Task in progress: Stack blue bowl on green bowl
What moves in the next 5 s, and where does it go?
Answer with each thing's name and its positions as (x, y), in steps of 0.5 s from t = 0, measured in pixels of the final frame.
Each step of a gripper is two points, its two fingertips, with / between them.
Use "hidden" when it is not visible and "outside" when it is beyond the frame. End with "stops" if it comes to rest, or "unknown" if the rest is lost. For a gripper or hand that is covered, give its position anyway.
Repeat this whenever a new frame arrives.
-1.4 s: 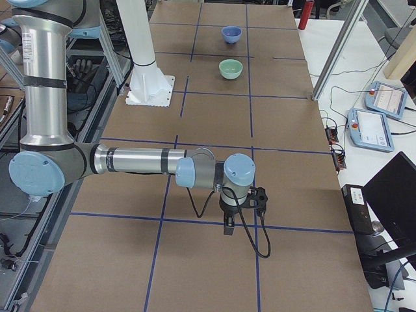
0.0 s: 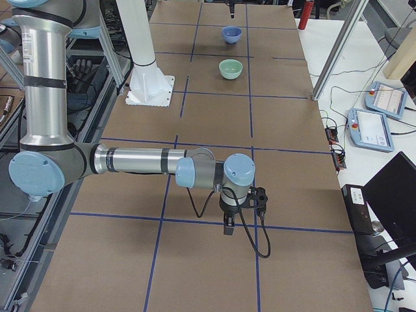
blue bowl: (231, 34) (231, 34) (231, 34) (234, 35) (240, 37) (240, 44) (235, 53) (231, 63) stops
right gripper: (233, 18)/(232, 15) (232, 23)/(231, 20) (231, 27)/(230, 25) (232, 30)/(232, 28) (237, 31)/(237, 29) (236, 37)/(236, 35) (231, 46)/(231, 44) (226, 55)/(226, 53) (227, 57)/(227, 54) (228, 56)/(227, 53) (232, 37)/(231, 33)

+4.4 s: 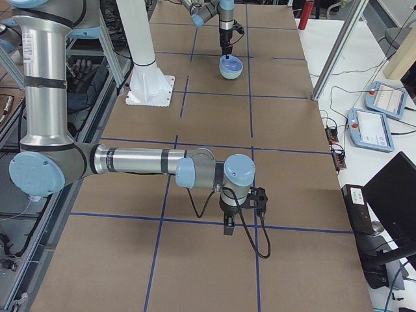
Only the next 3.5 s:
right gripper: (228, 59)/(227, 55) (231, 39)/(231, 36) (235, 20)/(235, 17) outside outside outside outside outside

